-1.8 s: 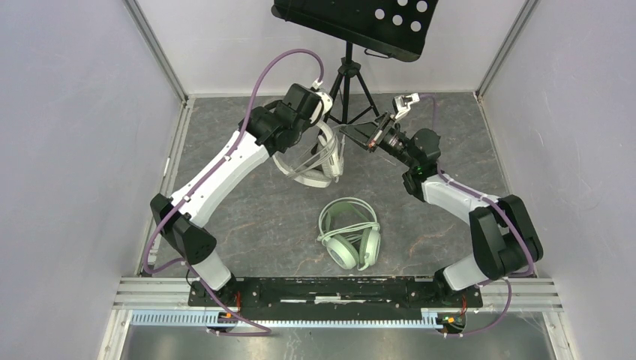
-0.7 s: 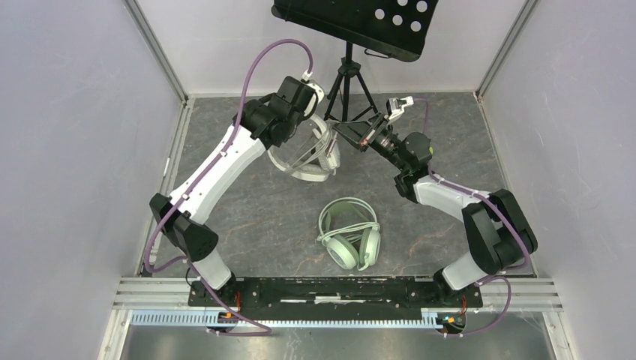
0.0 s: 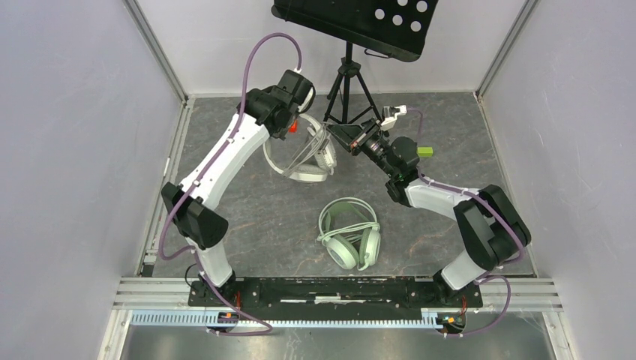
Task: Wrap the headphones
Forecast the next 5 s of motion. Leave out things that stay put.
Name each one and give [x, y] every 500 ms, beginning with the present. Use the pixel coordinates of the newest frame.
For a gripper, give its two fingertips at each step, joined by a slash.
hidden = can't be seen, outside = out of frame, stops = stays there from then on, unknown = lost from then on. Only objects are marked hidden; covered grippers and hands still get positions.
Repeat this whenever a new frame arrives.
white headphones with cable: [300, 148] [298, 147] [296, 145] [294, 143] [296, 142] [304, 140] [306, 134] [305, 126] [306, 138] stops
robot's left gripper: [267, 128]/[268, 129] [265, 129]/[265, 130] [264, 129]/[264, 129] [260, 130]/[261, 130] [263, 128]/[264, 129] [270, 131]/[270, 131] [273, 132]/[273, 132] [274, 125]/[274, 125] [275, 139]/[276, 139] stops
robot's right gripper: [329, 126]/[329, 126] [323, 124]/[323, 124] [316, 122]/[316, 122] [312, 121]/[312, 121] [309, 120]/[309, 121] [314, 118]/[315, 119] [313, 116]/[315, 116] [306, 111]/[307, 111] [306, 126]/[310, 124] stops

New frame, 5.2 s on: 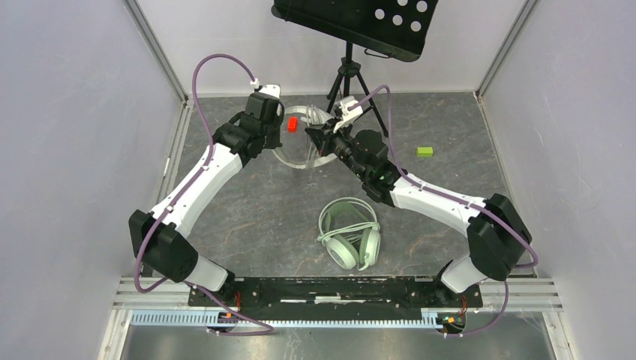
white headphones with cable: [305, 136] [306, 136] [305, 136] [302, 134] [301, 133] [302, 133] [303, 133] [305, 133] [306, 135] [300, 139] [288, 154]
robot's left gripper: [271, 137]/[271, 137] [271, 136]/[271, 136] [271, 137]/[271, 137] [267, 134]/[267, 134] [267, 134]/[267, 134] [267, 134]/[267, 134] [270, 135]/[271, 135] [272, 135]/[273, 135] [272, 135]/[272, 135] [269, 137]/[270, 137] [253, 165]/[253, 165]
robot's right gripper: [310, 125]/[310, 125] [317, 124]/[317, 124] [316, 125]/[318, 124] [317, 126]/[317, 126] [315, 123]/[315, 122] [315, 126]/[315, 126] [313, 130]/[313, 130] [317, 130]/[317, 130] [323, 130]/[326, 129] [325, 132]/[334, 128] [338, 146]/[366, 132]

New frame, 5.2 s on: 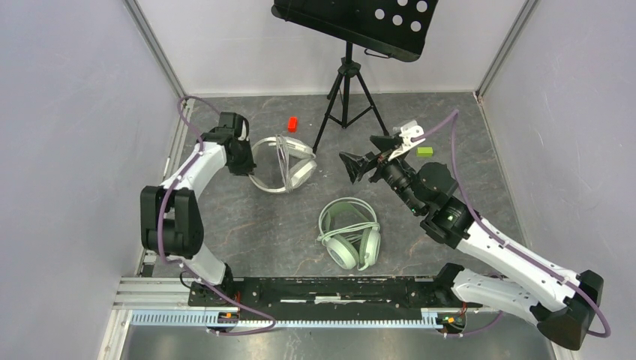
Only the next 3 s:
robot's left gripper: [252, 174]/[252, 174] [250, 177]/[252, 176] [249, 176]/[252, 174] [241, 170]/[257, 163] [249, 137]/[274, 132] [255, 166]/[278, 171] [254, 166]/[277, 173]
robot's right gripper: [342, 151]/[369, 136] [346, 153]/[373, 138] [345, 154]/[373, 138] [346, 160]/[374, 143] [371, 167]/[401, 157] [401, 171]/[434, 167] [406, 173]/[438, 170]

